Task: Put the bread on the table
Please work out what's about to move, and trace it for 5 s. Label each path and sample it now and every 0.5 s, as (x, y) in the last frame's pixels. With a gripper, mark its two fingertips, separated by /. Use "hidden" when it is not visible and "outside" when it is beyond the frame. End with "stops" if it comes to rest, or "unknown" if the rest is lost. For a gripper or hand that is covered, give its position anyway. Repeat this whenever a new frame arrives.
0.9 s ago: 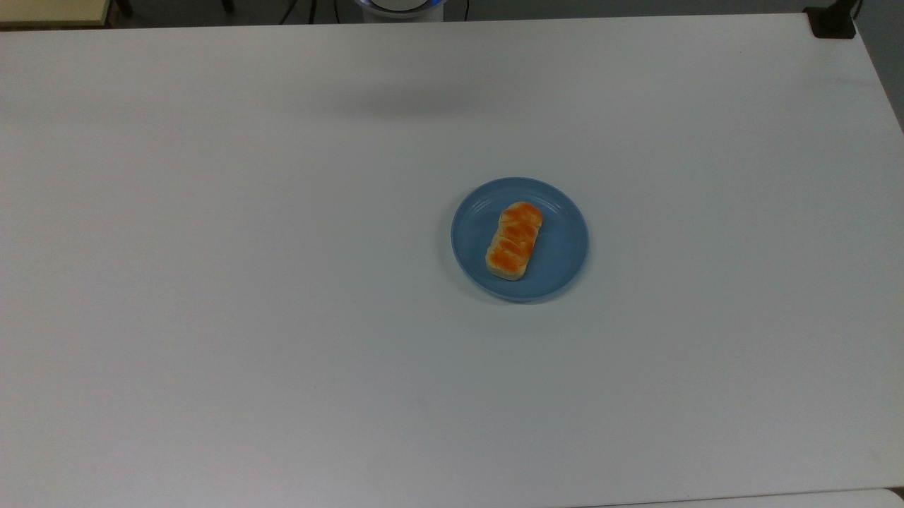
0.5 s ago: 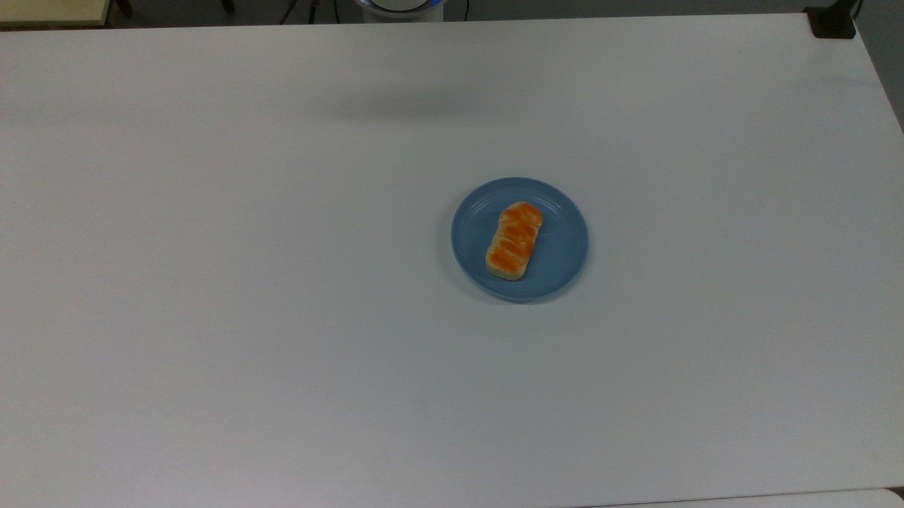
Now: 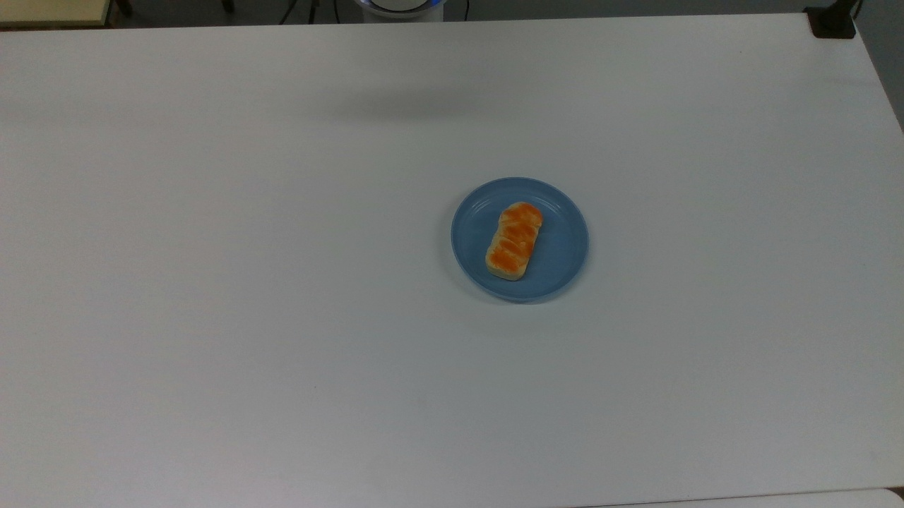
golden bread roll: (514, 240) (514, 240) (514, 240) (514, 240) (514, 240) (514, 240) (514, 240) (514, 241) (494, 236) (349, 220) (268, 211)
gripper: outside/(312, 3) outside/(313, 4) outside/(313, 4) (319, 68)/(397, 69) (451, 198)/(517, 202) (489, 218)/(551, 226) (491, 218)/(551, 227) (490, 232)/(541, 244) (500, 239)/(522, 245) (343, 214)/(367, 216) (254, 206)/(279, 206)

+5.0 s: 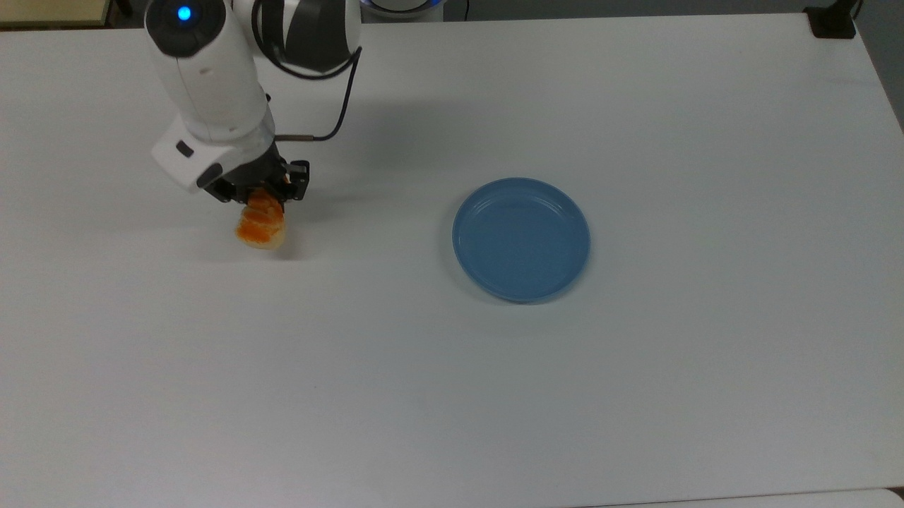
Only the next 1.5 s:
golden bread roll: (264, 210) (269, 225) stops
gripper: (256, 208)/(280, 207) (255, 227)/(289, 226) (228, 217)/(290, 216) (195, 102)/(266, 115)

